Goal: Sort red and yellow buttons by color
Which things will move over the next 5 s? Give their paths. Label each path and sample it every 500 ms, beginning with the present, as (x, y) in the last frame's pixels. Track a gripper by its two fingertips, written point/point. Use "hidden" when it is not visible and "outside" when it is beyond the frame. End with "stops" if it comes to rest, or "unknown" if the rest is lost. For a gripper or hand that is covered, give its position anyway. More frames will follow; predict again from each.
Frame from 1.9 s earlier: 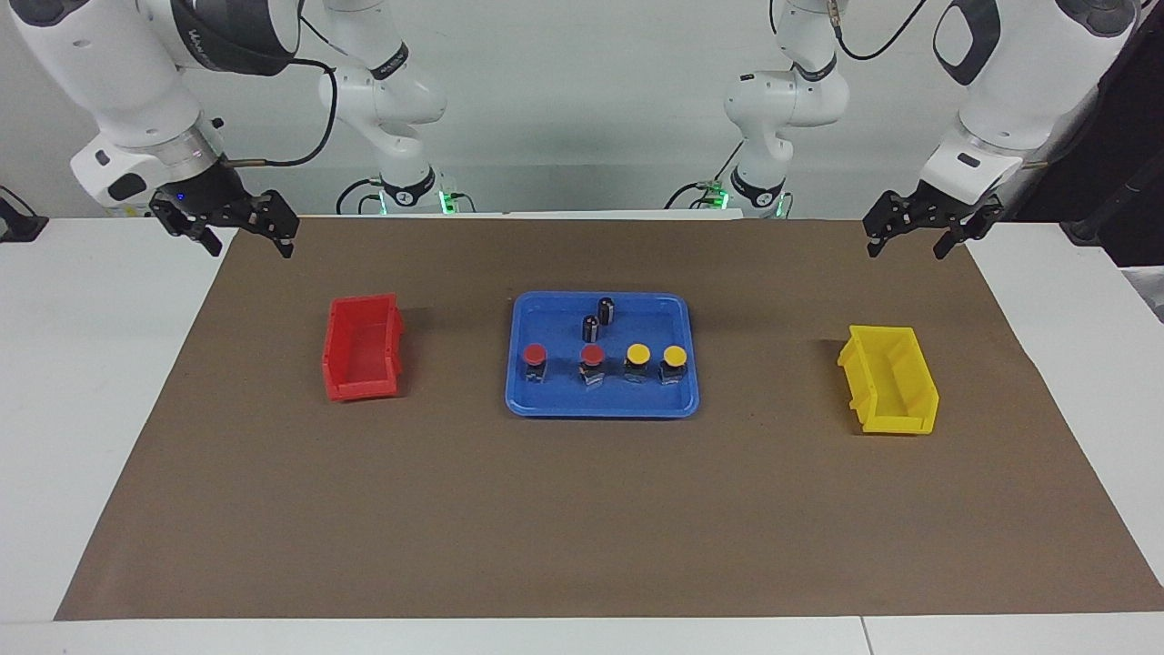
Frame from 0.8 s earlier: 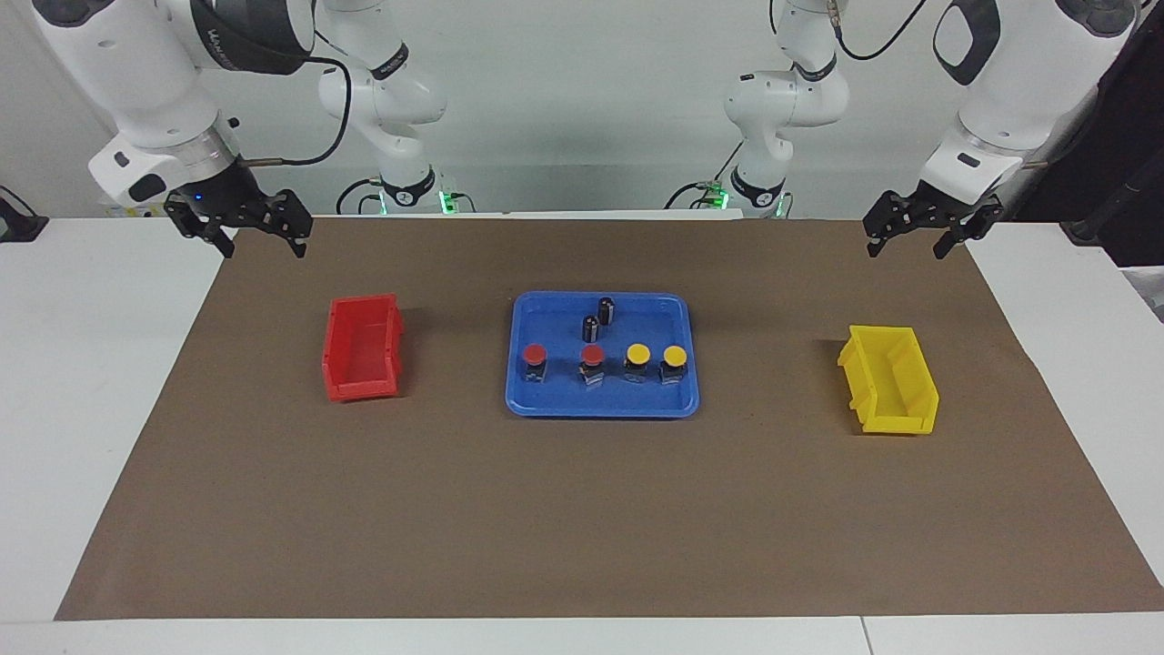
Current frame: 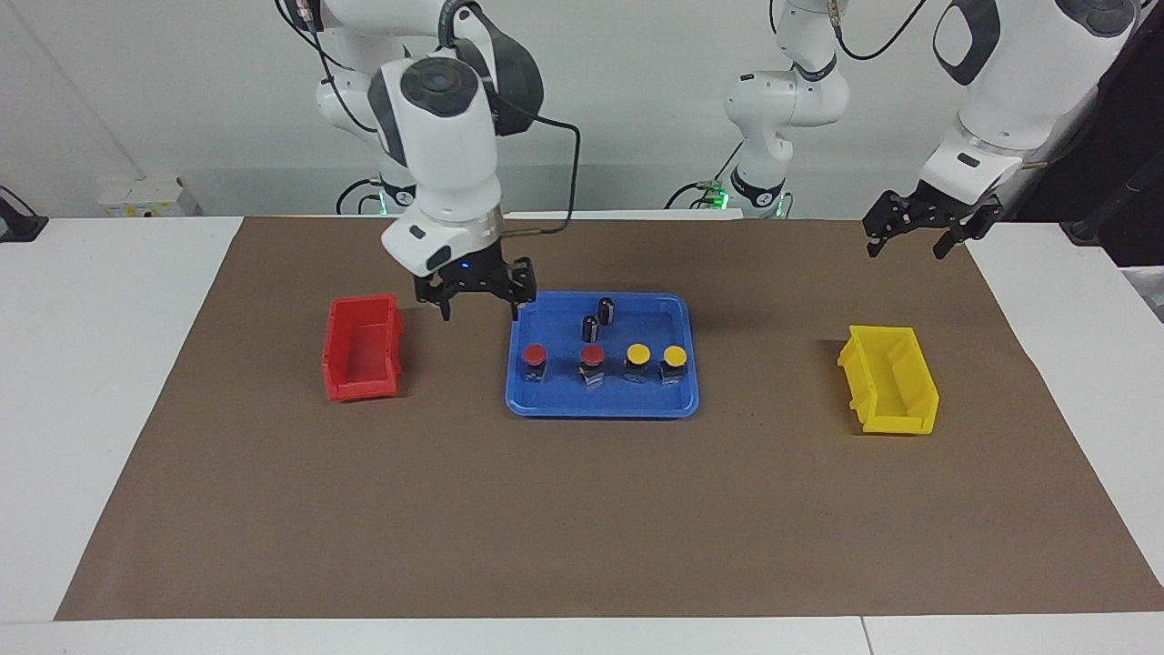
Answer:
red push button: (535, 362) (535, 362) (535, 362) (532, 362) (450, 329) (361, 328) (364, 337) stops
yellow push button: (673, 364) (673, 364) (673, 364) (673, 364) (673, 364) (673, 364) (673, 364) (682, 362) (766, 351) (886, 341) (898, 350)
robot's left gripper: (876, 252)/(937, 253) (873, 253)/(934, 253) (874, 254)/(934, 254) (875, 257)/(932, 256) (736, 315)/(771, 313) (670, 358)/(704, 353) (663, 362)/(697, 358) (665, 364)/(685, 361) (743, 336)/(766, 331) (938, 331)/(963, 329) (910, 345)/(933, 344)
robot's right gripper: (450, 317)/(513, 318) (505, 353)/(556, 354) (514, 356)/(555, 357) (523, 357)/(544, 358) (432, 321)/(457, 320) (341, 323)/(365, 320) (349, 333)/(372, 329) (354, 329)/(376, 325) (342, 327)/(379, 319) (443, 315)/(492, 309) (563, 349)/(609, 347)

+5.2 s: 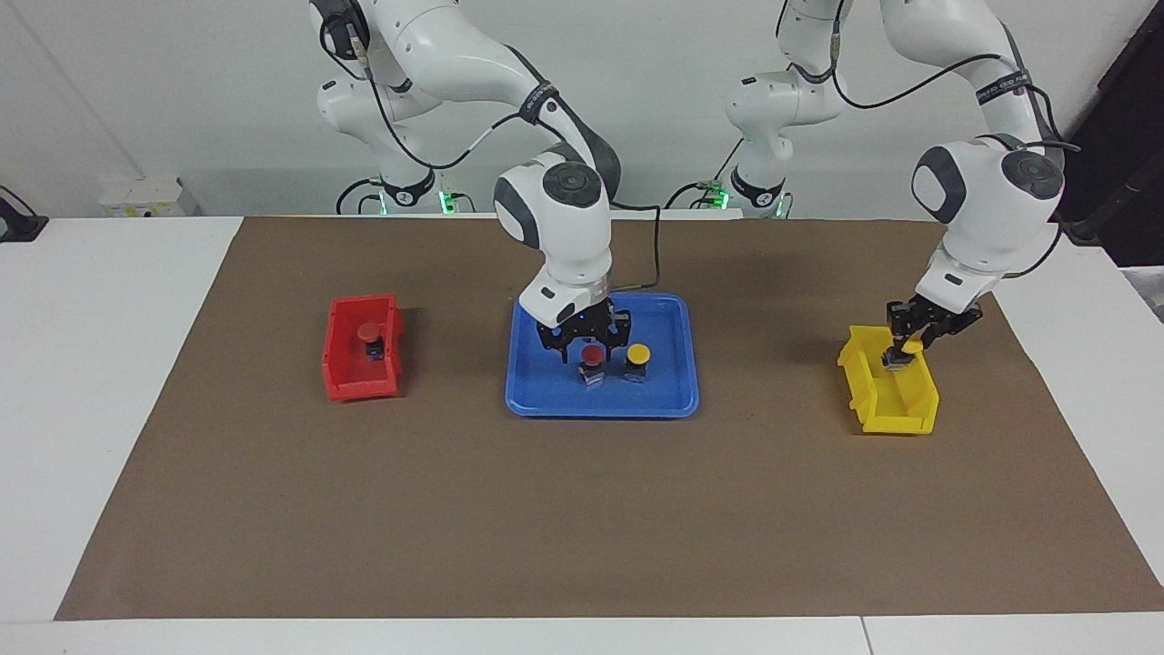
red push button: (591, 364) (591, 364) (589, 364) (471, 355) (353, 344) (354, 353) (360, 359) stops
yellow push button: (637, 362) (637, 362) (637, 362) (637, 362) (637, 362) (637, 362) (637, 362) (641, 362) (725, 366) (862, 374) (911, 383)
robot's left gripper: (901, 346)/(924, 345) (881, 353)/(905, 353) (881, 350)/(915, 349) (830, 320)/(886, 315) (653, 309)/(705, 301) (622, 353)/(672, 346) (624, 356)/(666, 349) (626, 362)/(650, 357) (712, 363)/(736, 358) (909, 365)/(934, 363) (907, 375)/(930, 373)
robot's right gripper: (565, 360)/(606, 358) (575, 363)/(613, 361) (578, 363)/(601, 362) (454, 352)/(480, 351) (313, 339)/(338, 335) (340, 351)/(363, 347) (346, 358)/(372, 354) (309, 331)/(354, 322) (237, 252)/(304, 243) (219, 253)/(287, 247) (218, 252)/(286, 247)

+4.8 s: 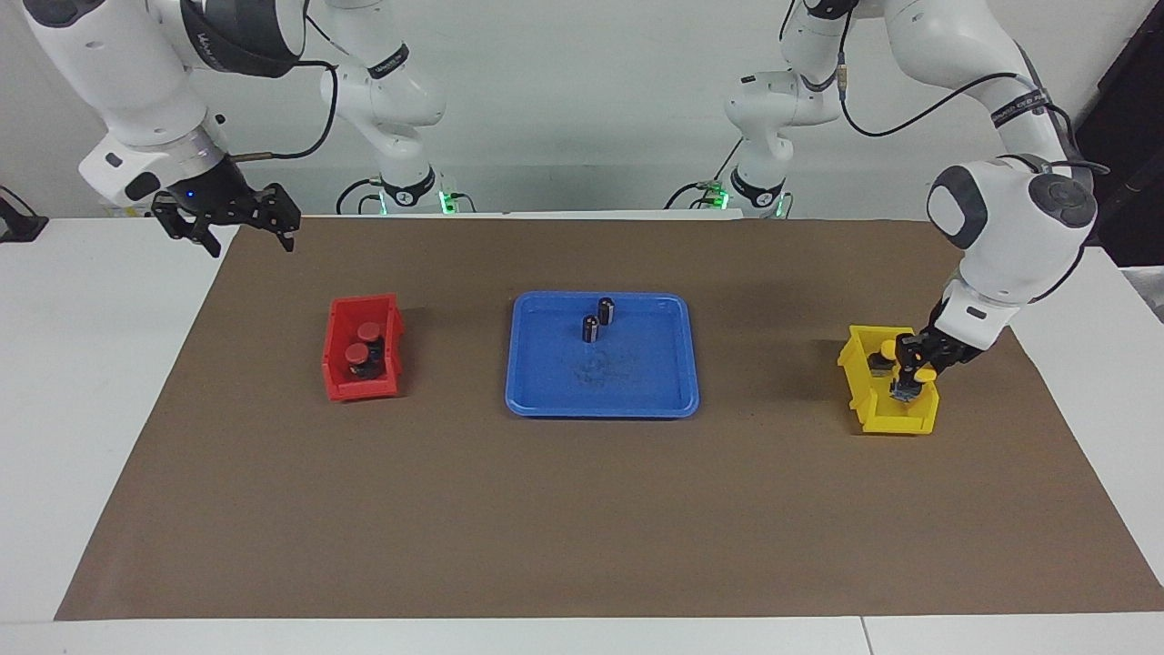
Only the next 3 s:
robot's left gripper: (908, 377)/(931, 374) (902, 380)/(923, 376) (894, 392)/(914, 387) (889, 396)/(912, 390) (903, 382)/(932, 373) (918, 342)/(968, 330) (920, 271)/(981, 269)

